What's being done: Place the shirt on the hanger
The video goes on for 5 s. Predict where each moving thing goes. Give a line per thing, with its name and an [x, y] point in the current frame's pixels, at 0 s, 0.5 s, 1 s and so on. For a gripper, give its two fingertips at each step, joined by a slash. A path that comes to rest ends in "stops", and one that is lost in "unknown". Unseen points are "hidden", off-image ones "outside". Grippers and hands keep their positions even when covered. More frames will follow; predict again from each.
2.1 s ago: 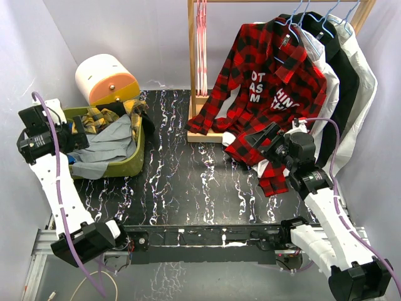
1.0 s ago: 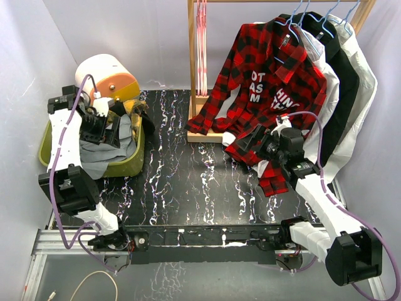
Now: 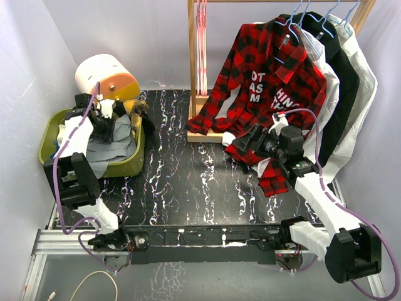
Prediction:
grey button-up shirt: [102, 149] [101, 132] [96, 152] [96, 170] [98, 171] [99, 171] [102, 160] [105, 153] [108, 154] stops
robot's left gripper: [106, 140]/[112, 141] [97, 108]/[98, 109] [69, 80]/[71, 81] [74, 96]/[95, 104] [96, 151]/[117, 164] [101, 141]/[120, 149] [107, 122]/[108, 122] [90, 99]/[91, 99] [94, 97]/[94, 98] [97, 98]/[97, 98] [100, 100]/[100, 101]
robot's right gripper: [233, 140]/[247, 145] [227, 146]/[240, 146] [192, 183]/[197, 162] [148, 168]/[159, 141] [171, 182]/[183, 158] [173, 185]/[185, 163] [169, 186]/[180, 163] [149, 181]/[159, 156] [162, 168]/[173, 147] [156, 160]/[166, 142] [139, 171]/[145, 159]

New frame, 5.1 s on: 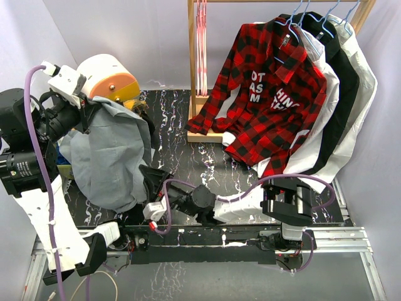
grey button-up shirt: [108, 155] [118, 154] [141, 153] [164, 152] [159, 158] [155, 164] [153, 164] [153, 162] [157, 160] [162, 151] [180, 124]
robot's left gripper: [100, 101]/[101, 102] [123, 99]/[123, 99] [191, 110]/[191, 110] [157, 127]/[173, 133] [109, 111]/[132, 117] [162, 148]/[169, 168] [172, 187]/[172, 206] [170, 186]/[170, 206] [170, 190]/[170, 190] [175, 121]/[175, 122] [154, 39]/[155, 40]
robot's right gripper: [137, 169]/[138, 167] [152, 141]/[154, 140] [198, 139]/[199, 138] [241, 139]/[243, 138] [204, 156]/[205, 155] [217, 165]/[218, 165] [218, 162]/[219, 162] [219, 162]/[220, 162] [222, 165]/[223, 165] [226, 129]/[227, 129] [251, 24]/[253, 23]

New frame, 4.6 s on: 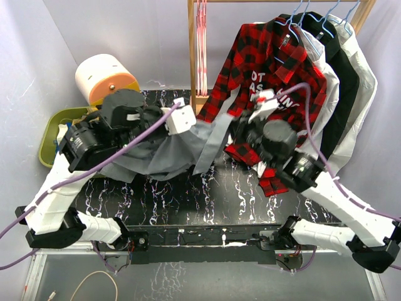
grey button-up shirt: [162, 145] [182, 121] [203, 96] [211, 106] [211, 130] [210, 154] [210, 163] stops
robot's left gripper: [173, 116]/[173, 117] [152, 33]/[152, 34] [156, 15]/[157, 15] [163, 85]/[163, 85] [157, 136]/[158, 137] [158, 127]/[158, 127] [151, 123]/[167, 131] [133, 118]/[153, 126] [119, 135]/[139, 140] [119, 137]/[139, 142] [118, 138]/[138, 143]
robot's right gripper: [227, 119]/[228, 119] [254, 20]/[257, 20] [277, 15]/[279, 15] [245, 102]/[246, 102] [219, 156]/[220, 156] [210, 137]/[223, 135] [211, 123]/[228, 119] [212, 51]/[220, 51] [207, 56]/[214, 56] stops

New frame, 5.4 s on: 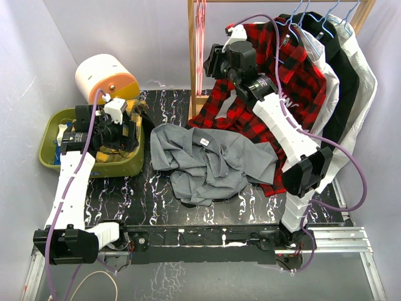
pink wire hanger: [202, 48] [205, 47] [208, 46] [210, 45] [212, 42] [233, 37] [232, 51] [245, 77] [258, 119] [271, 160] [264, 167]
robot's left gripper: [118, 138]/[138, 143] [118, 138]/[138, 143] [118, 138]/[138, 143] [120, 139]/[139, 145] [121, 142]/[140, 147] [130, 146]/[146, 154] [137, 148]/[150, 158] [151, 145]/[167, 154] [176, 148]/[189, 153] [179, 147]/[195, 153] [187, 150]/[190, 151]
robot's right gripper: [204, 64]/[213, 64] [199, 64]/[213, 64] [195, 62]/[205, 62] [205, 61]/[218, 61] [208, 64]/[219, 63] [212, 61]/[214, 60] [221, 68]/[222, 68] [236, 105]/[237, 105] [262, 152]/[263, 152] [263, 184]/[264, 184] [261, 190]/[261, 190]

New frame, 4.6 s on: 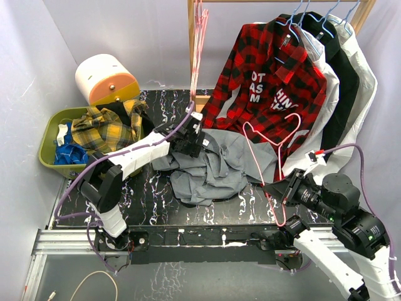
pink wire hanger: [271, 164] [262, 168] [253, 168] [244, 163] [235, 155] [227, 151] [219, 148] [209, 143] [203, 142] [200, 143] [200, 146]
robot's left gripper: [181, 148]/[195, 153] [188, 149]/[189, 149] [182, 135]/[183, 136] [180, 137]/[181, 138] [181, 136]/[182, 137] [183, 132]/[184, 133] [186, 130]/[188, 131] [190, 132]/[191, 133] [191, 136]/[192, 136] [189, 146]/[191, 148] [181, 166]/[190, 182]
robot's right gripper: [262, 186]/[263, 186] [259, 192]/[259, 192] [248, 192]/[249, 192] [241, 186]/[242, 186] [236, 180]/[237, 180] [232, 176]/[232, 176] [219, 171]/[219, 171] [209, 161]/[209, 161] [202, 159]/[202, 159] stops

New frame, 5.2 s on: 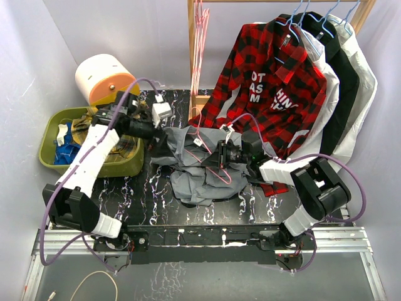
grey button-up shirt: [209, 163] [209, 163] [209, 163] [208, 163] [208, 164] [207, 164] [206, 165] [202, 165] [194, 166] [179, 164] [178, 164]
pink wire hanger: [200, 149] [200, 149] [200, 150] [200, 149] [200, 149] [199, 149] [198, 152] [197, 146] [190, 140] [179, 127] [179, 126]
robot's left gripper: [168, 138]/[174, 155] [169, 116]/[167, 134] [181, 116]/[177, 132] [191, 129]/[186, 142] [189, 141]/[185, 149] [190, 140]/[189, 144] [190, 145]/[190, 145] [191, 141]/[191, 142] [183, 138]/[183, 139] [170, 126]/[171, 127] [171, 125]/[171, 126]
robot's right gripper: [201, 163]/[201, 163] [201, 164]/[201, 163] [202, 165]/[202, 165] [202, 165]/[203, 164] [202, 158]/[202, 157] [198, 156]/[199, 156] [198, 156]/[198, 156] [199, 148]/[208, 143] [231, 147]/[246, 139] [218, 168]/[228, 164] [193, 164]/[203, 160]

